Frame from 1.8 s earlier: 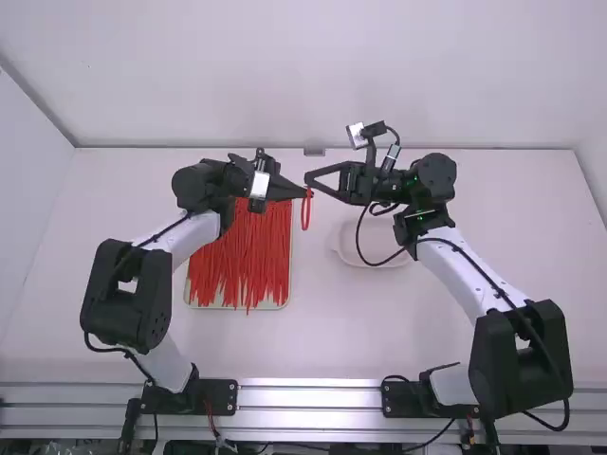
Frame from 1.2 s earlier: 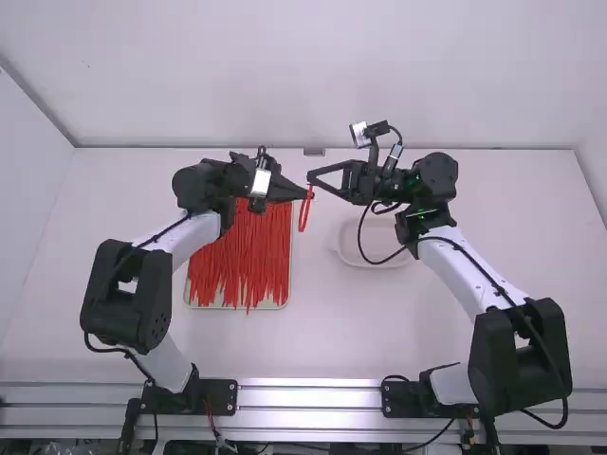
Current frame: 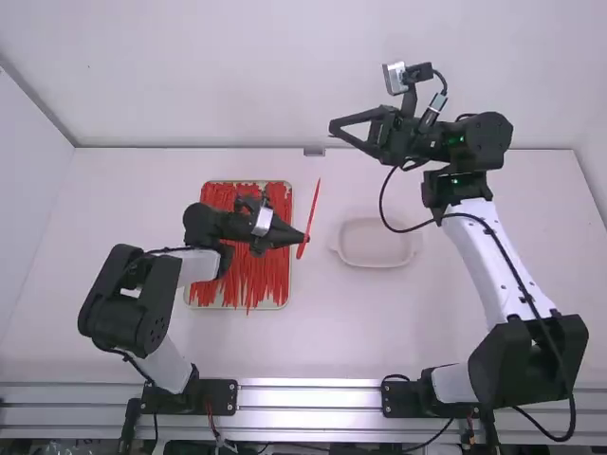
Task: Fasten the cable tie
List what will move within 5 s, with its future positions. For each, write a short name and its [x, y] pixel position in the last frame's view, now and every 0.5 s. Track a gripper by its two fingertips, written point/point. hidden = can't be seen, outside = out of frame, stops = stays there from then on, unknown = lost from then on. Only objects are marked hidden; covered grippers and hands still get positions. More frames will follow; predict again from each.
red cable tie: [308, 222] [308, 222] [308, 220] [309, 209] [307, 197] [307, 188] [307, 185] [310, 186] [313, 184] [314, 172] [319, 170]
robot's left gripper: [309, 239]/[309, 239] [309, 240]/[309, 240] [309, 238]/[309, 238] [310, 229]/[310, 229] [308, 210]/[308, 210] [308, 206]/[308, 206] [308, 204]/[308, 204] [312, 207]/[312, 207] [314, 206]/[314, 206] stops
robot's right gripper: [331, 127]/[331, 127] [335, 130]/[335, 130] [331, 156]/[331, 155] [322, 191]/[323, 189] [311, 196]/[313, 192] [309, 189]/[311, 186] [309, 189]/[311, 186] [307, 189]/[308, 185] [301, 190]/[301, 190] [301, 176]/[301, 176] [304, 170]/[304, 170]

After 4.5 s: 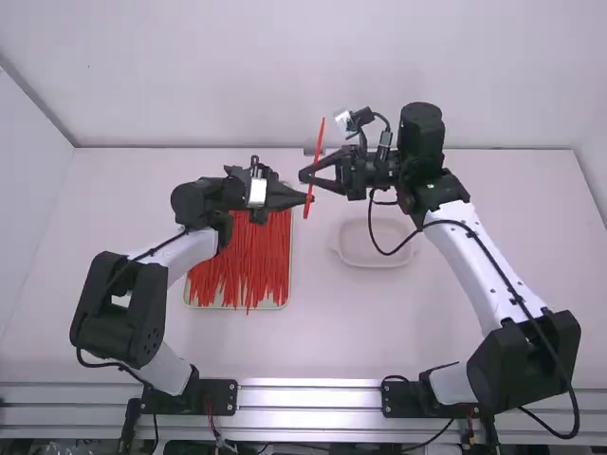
red cable tie: [314, 172] [319, 170] [341, 168] [368, 165] [379, 177] [380, 192] [381, 205] [379, 216] [371, 226] [363, 235] [358, 237]
robot's left gripper: [314, 200]/[314, 200] [314, 201]/[314, 201] [295, 161]/[299, 203] [262, 185]/[276, 192] [257, 204]/[275, 205] [250, 207]/[271, 209] [249, 214]/[271, 214] stops
robot's right gripper: [301, 176]/[301, 176] [304, 170]/[304, 170] [309, 173]/[309, 173] [353, 164]/[353, 164] [379, 174]/[379, 174] [370, 187]/[370, 187] [376, 200]/[376, 200] [373, 209]/[373, 209] [373, 214]/[373, 214] [368, 214]/[379, 214] [370, 214]/[383, 213]

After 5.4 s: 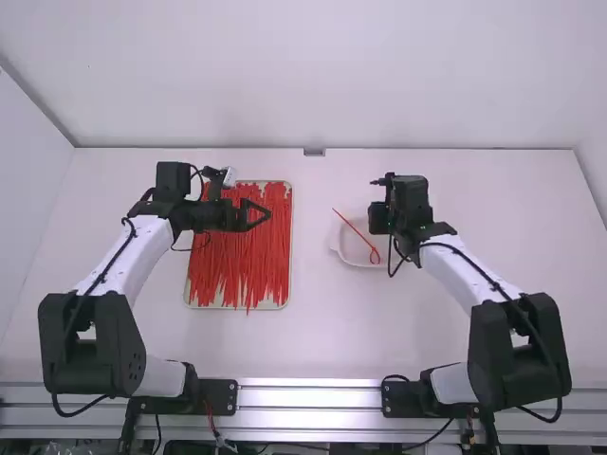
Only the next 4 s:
robot's left gripper: [249, 214]/[271, 214] [241, 209]/[266, 210] [223, 204]/[255, 206] [196, 206]/[235, 212] [197, 208]/[236, 214] [198, 209]/[231, 216] [178, 216]/[200, 218] [187, 243]/[194, 244] [196, 260]/[196, 260]
robot's right gripper: [369, 209]/[383, 209] [370, 198]/[384, 197] [382, 190]/[398, 187] [384, 189]/[403, 186] [382, 190]/[405, 186] [421, 179]/[439, 178] [448, 198]/[451, 198] [440, 240]/[440, 240] [432, 262]/[432, 262]

